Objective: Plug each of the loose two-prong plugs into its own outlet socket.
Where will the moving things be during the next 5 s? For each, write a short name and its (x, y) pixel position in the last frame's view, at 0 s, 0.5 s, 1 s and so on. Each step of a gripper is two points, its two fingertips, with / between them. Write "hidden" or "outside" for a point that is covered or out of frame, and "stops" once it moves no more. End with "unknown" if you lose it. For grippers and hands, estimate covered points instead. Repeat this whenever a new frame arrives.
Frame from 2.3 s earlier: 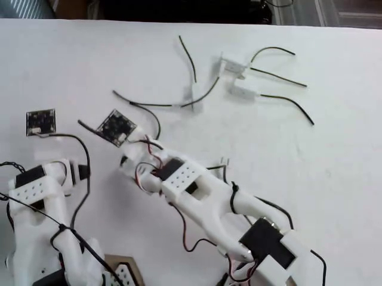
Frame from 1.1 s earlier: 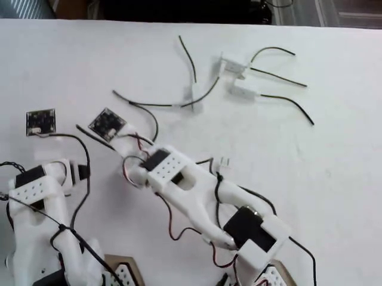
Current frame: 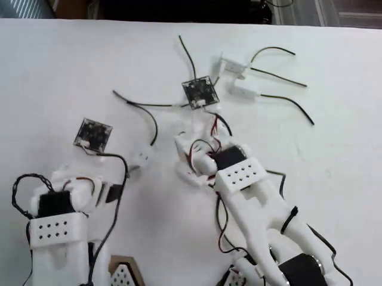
white plug with black wire: (121, 168) (134, 164) (135, 147) (126, 122) (118, 109) (113, 111) stops
white socket with wire: (142, 157) (143, 154) (141, 141) (137, 126) (132, 116) (127, 114) stops
white plug with black wire: hidden hidden hidden hidden (222, 173) (222, 173) (222, 173) (222, 173) (218, 171) (214, 170) (211, 170)
white plug with yellow-black wire: (181, 107) (181, 107) (181, 105) (181, 101) stops
left gripper: (124, 190)/(110, 178) (144, 181)/(130, 167) (143, 155)/(133, 143) (135, 129)/(126, 120) (122, 109)/(111, 100) (108, 104)/(90, 95) (103, 108)/(75, 102) (111, 147)/(81, 144) (115, 160)/(87, 157) (120, 174)/(94, 170) (121, 177)/(95, 173)
right gripper: (179, 135)/(190, 131) (180, 132)/(191, 129) (180, 132)/(191, 129) (188, 127)/(199, 126) (193, 124)/(204, 123) (197, 124)/(208, 124) (209, 125)/(221, 125) (217, 161)/(230, 158) (213, 161)/(226, 158) (208, 160)/(222, 157) (204, 164)/(219, 160)

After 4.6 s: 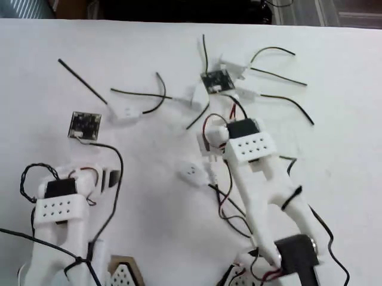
white plug with black wire: (213, 170) (211, 170) (208, 170) (206, 168) (209, 160) (226, 161) (249, 158) (255, 152) (251, 147) stops
white socket with wire: (193, 174) (193, 175) (193, 175) (192, 176) (187, 179) stops
right gripper: (207, 160)/(221, 157) (204, 165)/(218, 161) (200, 169)/(215, 164) (199, 171)/(212, 165) (203, 164)/(215, 159) (221, 166)/(226, 157) (245, 165)/(246, 153) (253, 159)/(255, 146) (249, 153)/(256, 142) (244, 149)/(258, 142) (243, 146)/(257, 142)

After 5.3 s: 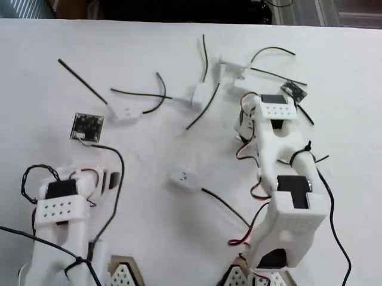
white plug with black wire: (249, 144) (249, 142) (248, 141) (249, 143) (252, 150) (252, 158) (250, 164) (248, 165) (242, 161) (240, 164) (238, 165)
right gripper: (242, 144)/(256, 140) (241, 142)/(255, 139) (240, 141)/(255, 138) (242, 143)/(256, 141) (246, 150)/(259, 148) (247, 158)/(260, 156) (245, 163)/(257, 161) (242, 163)/(255, 161) (235, 159)/(248, 155) (236, 159)/(248, 156) (232, 163)/(244, 159)

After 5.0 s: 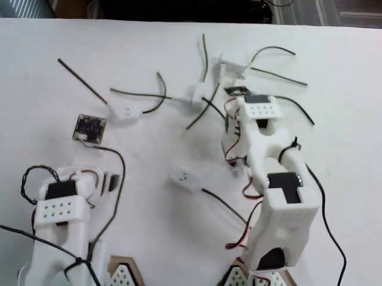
white plug with black wire: (238, 165) (234, 166) (230, 167) (230, 168) (229, 166) (209, 161) (188, 157) (168, 153) (198, 138) (228, 125) (260, 117)
left gripper: (120, 180)/(95, 175) (120, 180)/(95, 175) (120, 180)/(95, 175) (120, 180)/(95, 175) (120, 180)/(95, 175) (133, 166)/(106, 161) (147, 153)/(116, 147) (160, 139)/(127, 133) (158, 144)/(122, 138) (158, 153)/(121, 144) (172, 170)/(140, 157)
right gripper: (232, 163)/(244, 159) (228, 164)/(240, 160) (224, 165)/(236, 161) (224, 166)/(236, 162) (223, 165)/(235, 161) (202, 163)/(214, 157) (181, 160)/(193, 153) (161, 158)/(171, 150) (189, 138)/(202, 134) (218, 120)/(233, 120) (251, 109)/(266, 113)

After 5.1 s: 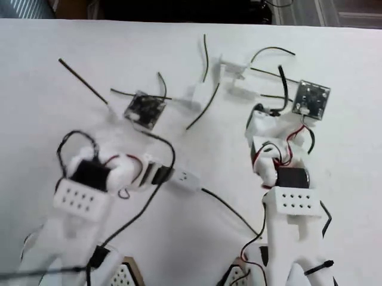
white plug with black wire: (267, 115) (278, 114) (287, 113) stops
white socket with wire: (186, 180) (186, 180) (186, 179) (185, 172) (165, 169) (165, 175) (160, 170) (153, 163) (149, 157) (155, 153) (161, 148)
left gripper: (174, 174)/(143, 160) (173, 188)/(171, 160) (181, 193)/(183, 168) (179, 181)/(179, 165) (166, 179)/(158, 161) (168, 180)/(157, 160) (165, 174)/(151, 156) (161, 167)/(145, 150) (158, 161)/(140, 145) (161, 161)/(147, 144) (164, 160)/(153, 143)
right gripper: (258, 107)/(273, 111) (269, 105)/(284, 112) (279, 104)/(294, 112) stops

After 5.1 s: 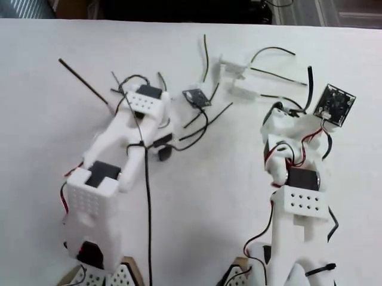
white plug with black wire: (286, 113) (262, 118) (212, 130) (173, 138) (161, 135) (151, 132) (147, 129) (153, 124) (163, 122) (174, 120) (182, 118)
white socket with wire: (162, 147) (162, 147) (162, 147) (163, 147) (165, 145) (166, 144) hidden hidden hidden hidden (202, 114)
white plug with yellow-black wire: (222, 71) (222, 71) (222, 71) (222, 71) (222, 71) (222, 71) (222, 71) (222, 71) (225, 67) (228, 64) (230, 61)
white socket with wire: (235, 66) (235, 66) (235, 66) (235, 66) (235, 66) (235, 66) (235, 66) (235, 66) (237, 62) (239, 58) (241, 55)
left gripper: (164, 160)/(155, 142) (157, 147)/(143, 128) (129, 148)/(112, 133) (108, 162)/(87, 158) (109, 170)/(88, 167) (109, 175)/(90, 172) (109, 176)/(90, 173) (109, 176)/(90, 173) (108, 175)/(89, 173) (106, 174)/(88, 172) (104, 174)/(87, 172)
right gripper: (278, 104)/(292, 112) (254, 110)/(269, 115) (203, 129)/(217, 127) (164, 144)/(176, 137) (155, 143)/(166, 135) (149, 142)/(160, 133) (149, 141)/(159, 132) (153, 137)/(163, 128) (167, 142)/(178, 131) (181, 147)/(192, 134) (192, 151)/(204, 137)

